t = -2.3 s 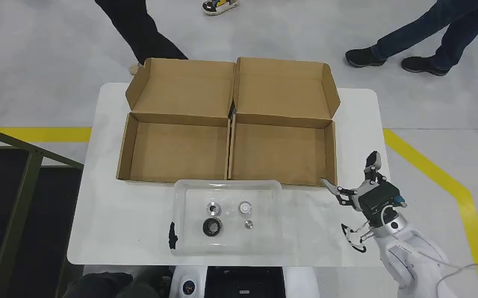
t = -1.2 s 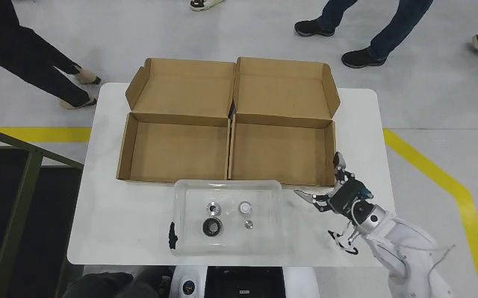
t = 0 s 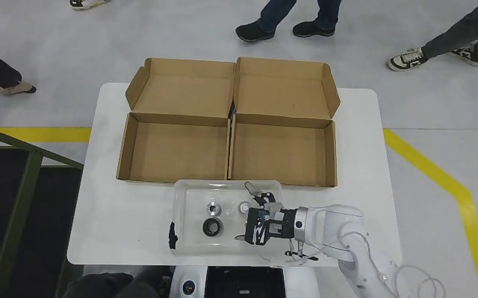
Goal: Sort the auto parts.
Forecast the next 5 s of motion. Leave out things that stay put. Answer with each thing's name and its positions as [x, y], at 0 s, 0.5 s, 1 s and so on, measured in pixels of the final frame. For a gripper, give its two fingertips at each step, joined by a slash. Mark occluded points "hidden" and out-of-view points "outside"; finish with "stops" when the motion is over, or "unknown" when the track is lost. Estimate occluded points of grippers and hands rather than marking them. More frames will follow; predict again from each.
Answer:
white plastic bottle: [245, 208] [245, 208] [245, 208] [243, 208] [234, 205] [235, 184] [245, 157] [252, 141] [251, 131] stops
robot's right gripper: [236, 241]/[245, 186] [237, 241]/[245, 189] [236, 224]/[241, 195] [237, 216]/[240, 201] [226, 214]/[229, 197] [221, 195]/[225, 175] [243, 160]/[250, 143] [248, 145]/[256, 130] [246, 130]/[255, 117] [244, 132]/[252, 121] [243, 134]/[250, 124]

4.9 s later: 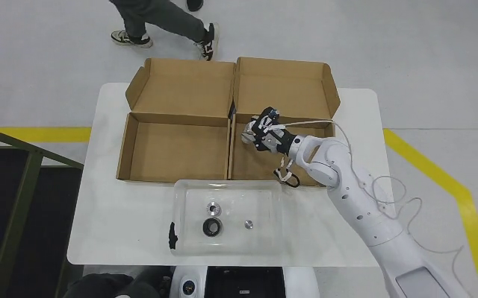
small silver-capped yellowish part: [249, 224] [249, 224] [249, 224] [249, 224] [249, 224] [249, 224] [249, 224] [248, 224] [248, 223] [245, 215] [236, 196]
robot's right gripper: [243, 133]/[250, 123] [239, 139]/[252, 120] [235, 151]/[259, 105] [234, 192]/[250, 135] [238, 231]/[241, 175] [243, 242]/[241, 189] [249, 246]/[243, 196] [248, 240]/[242, 203] [247, 231]/[244, 216] [236, 224]/[235, 217] [221, 205]/[221, 197]

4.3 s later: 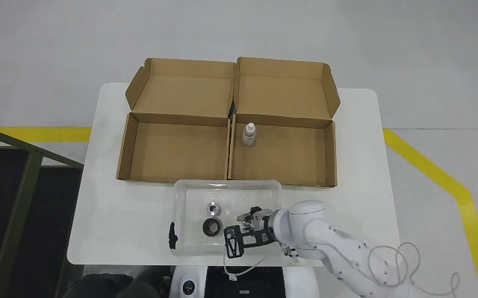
small silver-capped yellowish part: [248, 223] [240, 204] [231, 184] [238, 167] [249, 158] hidden hidden hidden hidden hidden hidden
robot's right gripper: [244, 226]/[243, 220] [226, 214]/[226, 207] [221, 191]/[223, 182] [234, 170]/[237, 162] [246, 160]/[249, 152] [257, 151]/[260, 145] [264, 144]/[266, 138] [267, 142]/[268, 137] [264, 146]/[268, 130] [261, 150]/[267, 131] [245, 181]/[251, 157]

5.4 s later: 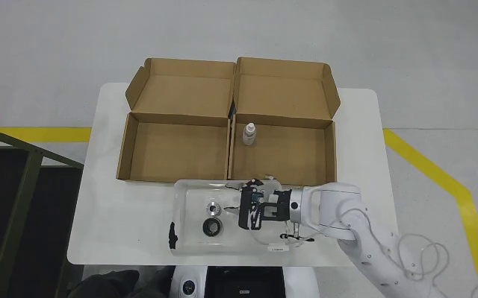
silver metal bushing: [214, 209] [214, 209] [214, 209] [214, 209] hidden hidden [199, 202] [201, 191] [207, 173] [210, 160] [205, 155]
robot's right gripper: [225, 210]/[228, 184] [216, 215]/[217, 191] [218, 212]/[218, 191] [217, 216]/[217, 195] [212, 217]/[211, 197] [209, 215]/[209, 202] [199, 213]/[198, 198] [195, 201]/[196, 184] [200, 181]/[203, 163] [204, 167]/[208, 150] [197, 160]/[201, 144]

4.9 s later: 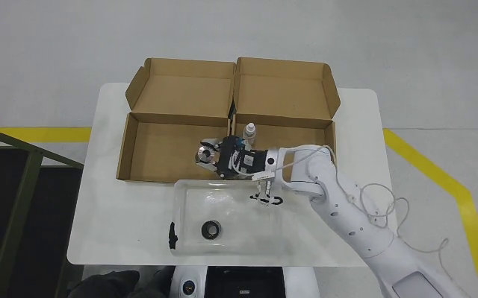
silver metal bushing: [205, 155] hidden hidden hidden hidden hidden hidden [210, 139] stops
robot's right gripper: [198, 162]/[202, 146] [196, 152]/[200, 139] [197, 146]/[201, 133] [204, 144]/[207, 132] [204, 145]/[208, 129] [195, 146]/[198, 126] [186, 175]/[188, 151] [192, 207]/[192, 182] [202, 231]/[200, 205] [214, 242]/[211, 216] [216, 242]/[213, 215]

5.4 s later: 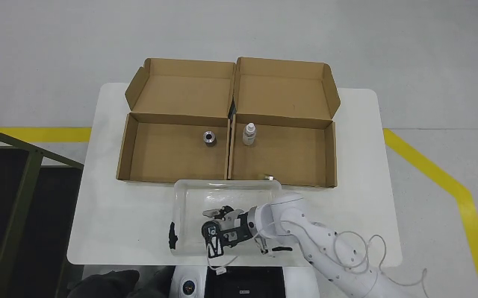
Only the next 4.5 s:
black bearing ring: [211, 229] [209, 229] [202, 222] [198, 209] [196, 193] [194, 177] [192, 169] [194, 157] [200, 156] [206, 156]
robot's right gripper: [214, 248]/[208, 211] [205, 239]/[202, 218] [199, 233]/[196, 212] [196, 221]/[194, 198] [193, 204]/[193, 180] [191, 189]/[192, 164] [188, 180]/[189, 156] [190, 168]/[192, 146] [196, 164]/[199, 144] [200, 165]/[203, 147]

